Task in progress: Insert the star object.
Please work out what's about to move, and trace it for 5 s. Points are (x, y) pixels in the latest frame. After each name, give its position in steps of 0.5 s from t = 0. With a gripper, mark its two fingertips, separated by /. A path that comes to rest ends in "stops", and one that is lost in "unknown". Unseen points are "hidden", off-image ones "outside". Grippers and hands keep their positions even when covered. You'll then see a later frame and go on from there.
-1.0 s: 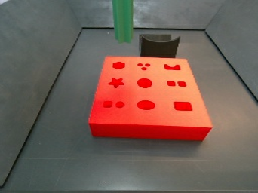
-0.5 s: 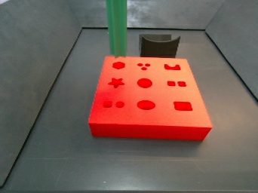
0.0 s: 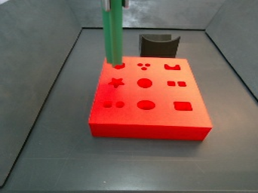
green star-shaped peg: (113, 24) (114, 38) (114, 41) (114, 44) (114, 51) (116, 50) (115, 53) (112, 60) (110, 67) (108, 71) (106, 74)
red block with shaped holes: (148, 96) (148, 96) (148, 96) (148, 96) (148, 96) (148, 96) (148, 96) (145, 97) (142, 98) (140, 100) (138, 101)
gripper: (125, 6)/(104, 9) (126, 21)/(106, 24) (128, 20)/(108, 24) (124, 28)/(105, 33) (124, 35)/(105, 40) (127, 34)/(108, 39) (125, 37)/(107, 42) (124, 42)/(106, 47) (120, 54)/(103, 59) (118, 61)/(101, 64) (117, 62)/(100, 66)

